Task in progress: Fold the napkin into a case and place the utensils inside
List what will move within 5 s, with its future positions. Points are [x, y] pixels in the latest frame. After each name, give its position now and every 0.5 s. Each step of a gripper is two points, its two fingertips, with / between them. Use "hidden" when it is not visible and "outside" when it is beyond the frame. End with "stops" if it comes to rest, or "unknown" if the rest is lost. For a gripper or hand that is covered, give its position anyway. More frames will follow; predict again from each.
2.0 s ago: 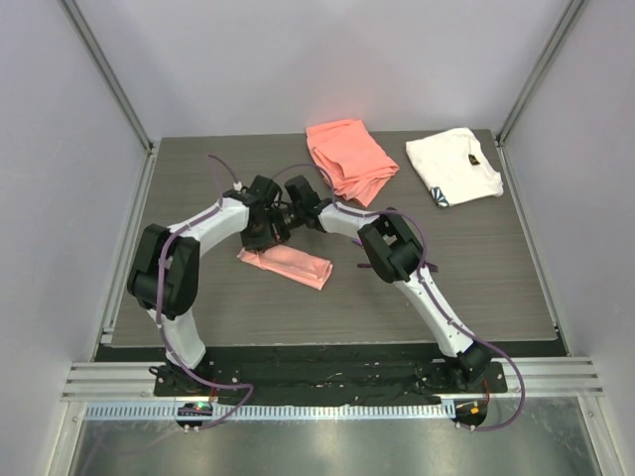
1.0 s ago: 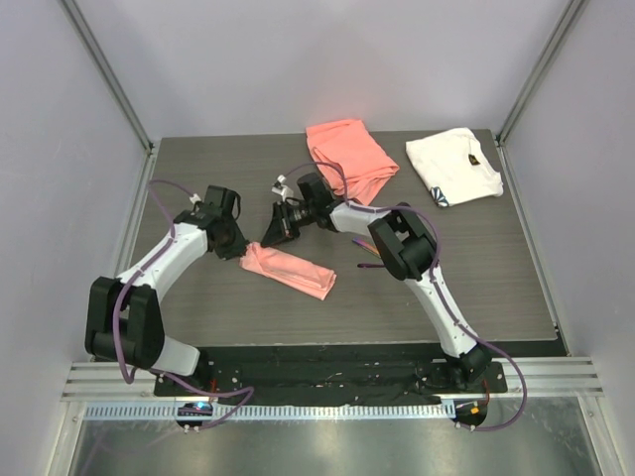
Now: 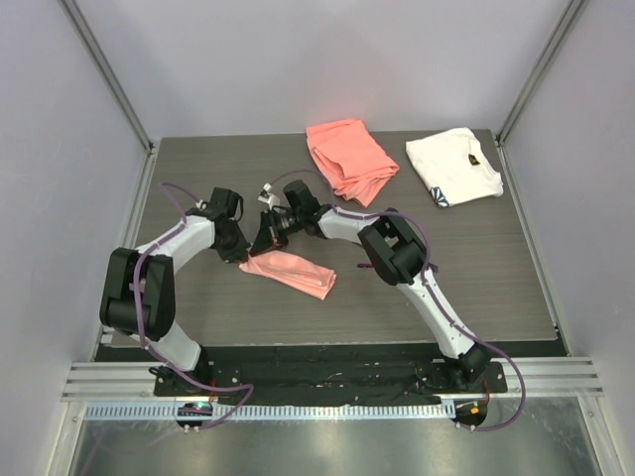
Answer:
robot's left gripper: [244, 260]/[245, 259] [246, 257]/[247, 256] [243, 252]/[245, 251] [250, 249]/[251, 249] [256, 252]/[256, 252] [264, 245]/[265, 244] [288, 248]/[288, 248] [286, 259]/[286, 259] [262, 241]/[263, 241] [240, 255]/[240, 255] [242, 254]/[242, 254]
robot's right gripper: [250, 257]/[250, 257] [249, 258]/[249, 258] [255, 252]/[256, 252] [272, 237]/[273, 237] [298, 276]/[298, 276] [305, 283]/[305, 283] [302, 268]/[303, 268] [317, 292]/[317, 292] [292, 253]/[296, 252] [259, 244]/[259, 244] [254, 251]/[254, 251]

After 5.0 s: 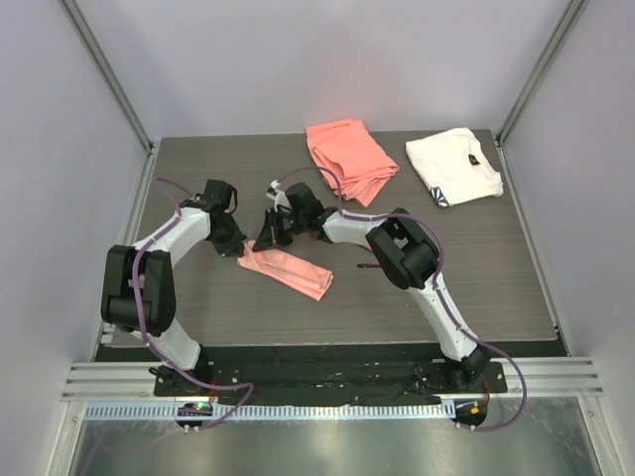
robot's left gripper: [242, 254]/[242, 254] [246, 255]/[246, 255] [248, 254]/[248, 254] [254, 248]/[254, 248] [260, 251]/[260, 251] [263, 249]/[263, 249] [263, 250]/[265, 249] [234, 237]/[241, 232] [221, 233]/[229, 227] [222, 235]/[229, 229] [216, 236]/[224, 230]
robot's right gripper: [254, 251]/[254, 251] [251, 256]/[251, 256] [253, 258]/[253, 258] [269, 242]/[269, 242] [273, 263]/[273, 263] [280, 293]/[280, 293] [284, 286]/[287, 286] [284, 279]/[305, 263] [289, 297]/[304, 281] [289, 295]/[295, 288] [284, 293]/[284, 293]

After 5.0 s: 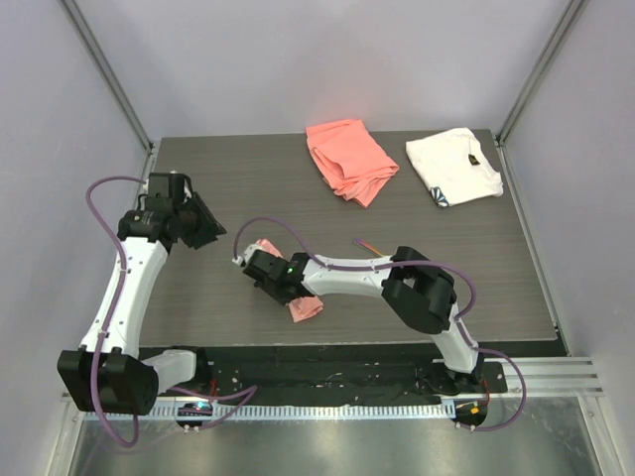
narrow folded pink napkin: [287, 281] [254, 288] [272, 280] [294, 268] [302, 264] [306, 264] [304, 259] [294, 235] [288, 226] stops
robot's left gripper: [216, 236]/[224, 230] [210, 239]/[217, 233] [217, 240]/[224, 235] [227, 242]/[234, 237] [253, 247]/[259, 243] [287, 238]/[288, 237] [290, 236]/[291, 236] [278, 229]/[281, 226] [264, 222]/[264, 222] [252, 227]/[253, 227] [245, 235]/[245, 234]
robot's right gripper: [284, 293]/[284, 293] [261, 288]/[261, 288] [278, 283]/[278, 283] [303, 269]/[304, 270] [318, 249]/[328, 251] [316, 275]/[323, 272] [333, 293]/[334, 293] [344, 228]/[347, 227] [328, 236]/[337, 234] [305, 232]/[309, 232] [312, 218]/[316, 219]

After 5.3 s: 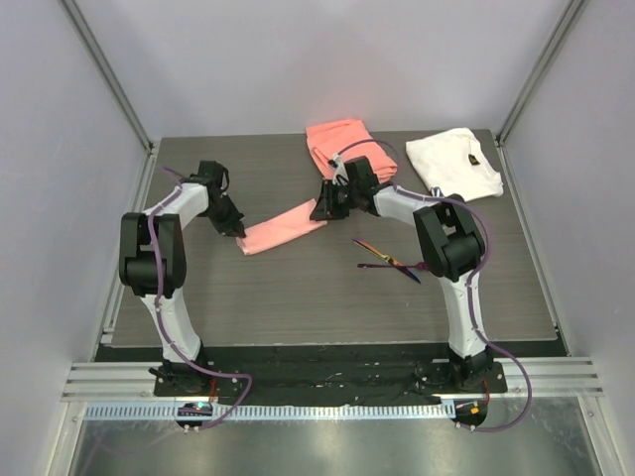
purple fork: [398, 266] [398, 266] [398, 266] [398, 266] [398, 266] [400, 273] [397, 246] [374, 227] [353, 223] [322, 224] [316, 225]
robot's left gripper: [244, 235]/[244, 235] [242, 244]/[242, 244] [231, 236]/[243, 229] [339, 236]/[352, 239] [349, 239]/[363, 245] [349, 234]/[363, 241] [359, 247]/[373, 249] [365, 244]/[377, 242] [368, 252]/[368, 252] [321, 248]/[322, 248] [313, 247]/[314, 247]
robot's right gripper: [311, 219]/[315, 219] [311, 227]/[317, 227] [344, 210]/[373, 215] [404, 244]/[427, 262] [413, 256]/[432, 277] [423, 268]/[427, 272] [419, 242]/[424, 246] [378, 203]/[382, 202] [367, 201]/[369, 201] [344, 195]/[360, 194] [317, 207]/[334, 206]

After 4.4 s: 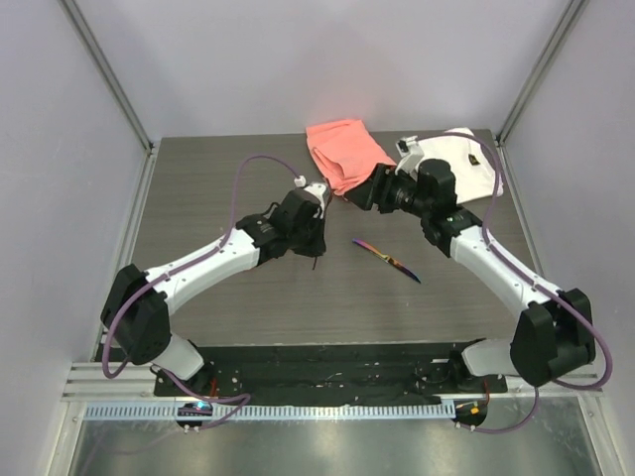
purple fork: [322, 224] [316, 225] [315, 227] [316, 229] [314, 228] [303, 233] [299, 241] [301, 239] [305, 232] [304, 214] [305, 212]
robot's left gripper: [323, 247]/[324, 247] [313, 247]/[314, 247] [315, 250]/[315, 250] [309, 242]/[322, 236] [322, 240]/[323, 240] [305, 250]/[306, 250] [302, 255]/[302, 255] [303, 255]/[303, 255] [251, 236]/[253, 235] [240, 242]/[240, 242] [241, 245]/[241, 245]
robot's right gripper: [346, 194]/[361, 194] [317, 208]/[335, 207] [315, 198]/[318, 198] [320, 198]/[321, 197] [317, 205]/[324, 204] [314, 198]/[327, 193] [316, 212]/[321, 211] [317, 211]/[317, 211] [333, 206]/[333, 206] [330, 191]/[330, 191] [328, 189]/[328, 189]

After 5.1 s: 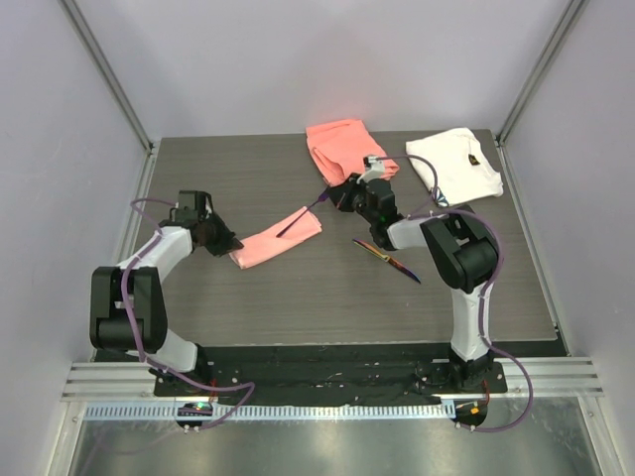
purple fork: [306, 211] [299, 215] [291, 220] [280, 227] [274, 234] [271, 239] [271, 240] [271, 240] [271, 240] hidden hidden
robot's left gripper: [241, 245]/[241, 245] [237, 251]/[237, 251] [237, 254]/[237, 254] [237, 253]/[237, 253] [237, 253]/[237, 253] [237, 253]/[237, 253] [242, 241]/[243, 240] [277, 239]/[287, 234] [294, 238]/[303, 233] [304, 237]/[315, 231] [303, 245]/[313, 239]
robot's right gripper: [328, 191]/[328, 191] [322, 193]/[322, 193] [310, 201]/[310, 202] [301, 210]/[301, 210] [297, 217]/[297, 217] [291, 218]/[303, 222] [322, 213]/[346, 210] [370, 260]/[390, 249] [367, 261]/[367, 260] [361, 258]/[361, 258] [360, 255]/[374, 247]

